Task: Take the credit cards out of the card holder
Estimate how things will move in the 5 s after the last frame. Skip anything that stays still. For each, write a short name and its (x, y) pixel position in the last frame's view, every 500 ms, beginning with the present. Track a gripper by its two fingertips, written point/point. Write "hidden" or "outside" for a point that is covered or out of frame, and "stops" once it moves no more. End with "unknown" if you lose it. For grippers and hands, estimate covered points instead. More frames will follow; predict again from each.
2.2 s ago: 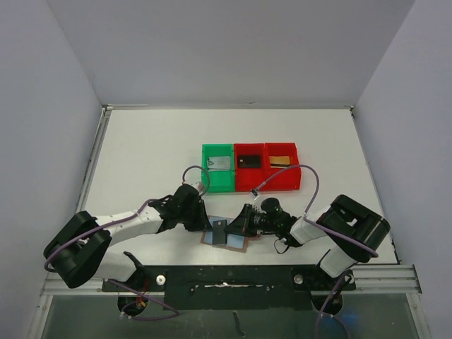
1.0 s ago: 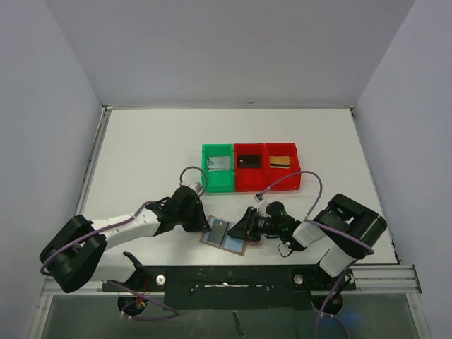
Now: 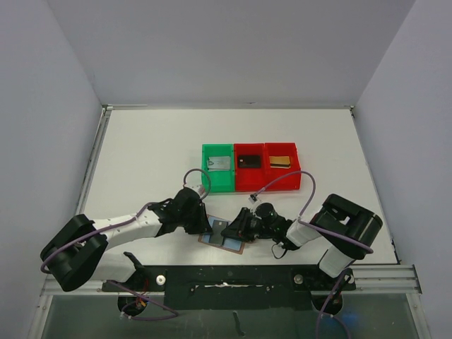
black credit card: (219, 232) (219, 232) (220, 232) (224, 233) (229, 233) (232, 233) (232, 233) (236, 230) (240, 226) (252, 213) (270, 186)
robot's left gripper: (212, 232)/(212, 232) (213, 232)/(213, 232) (213, 232)/(213, 232) (213, 232)/(213, 232) (210, 231)/(213, 230) (220, 227)/(223, 227) (220, 233)/(220, 233) (221, 233)/(221, 233) (214, 232)/(214, 232) (196, 217)/(206, 216) (163, 191)/(181, 187)
robot's right gripper: (222, 233)/(223, 234) (223, 234)/(224, 235) (225, 235)/(225, 235) (228, 236)/(228, 236) (236, 235)/(236, 235) (238, 235)/(238, 235) (235, 232)/(238, 234) (231, 231)/(231, 231) (240, 226)/(240, 226) (252, 216)/(252, 216) (278, 176)/(278, 176)

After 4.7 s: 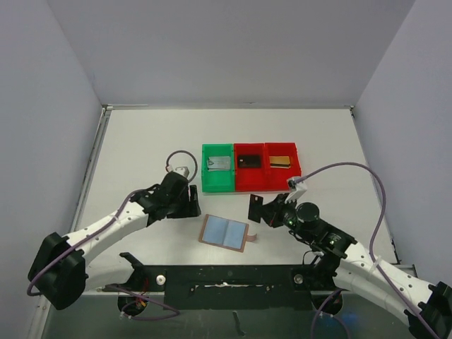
black credit card: (256, 208) (277, 176) (263, 157) hidden hidden hidden hidden (250, 161) stops
robot's left gripper: (186, 213)/(200, 212) (159, 189)/(176, 185) (156, 186)/(175, 183) (155, 185)/(174, 182) (155, 185)/(173, 182) (155, 185)/(174, 182) (157, 186)/(175, 183) (172, 189)/(187, 188) (198, 219)/(209, 216) (200, 226)/(211, 224) (204, 229)/(213, 228)
robot's right gripper: (256, 208)/(256, 208) (283, 172)/(283, 172) (255, 158)/(255, 158) (249, 157)/(249, 157) (248, 159)/(248, 159) (250, 158)/(250, 157) (249, 165)/(251, 152) (246, 150)/(260, 144) (232, 226)/(242, 228) (232, 231)/(240, 234) (234, 234)/(241, 237)

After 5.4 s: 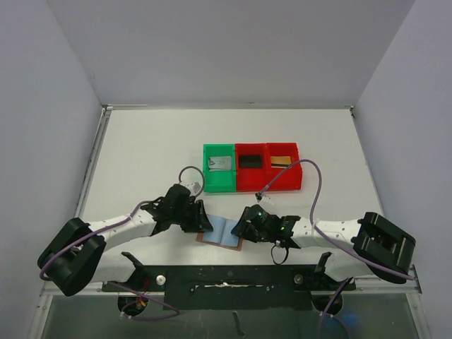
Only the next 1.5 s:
robot's left gripper: (208, 230)/(213, 229) (209, 229)/(209, 229) (188, 216)/(204, 213) (132, 160)/(153, 151)
robot's right gripper: (232, 232)/(236, 234) (235, 231)/(236, 231) (245, 192)/(267, 197) (281, 152)/(309, 155)

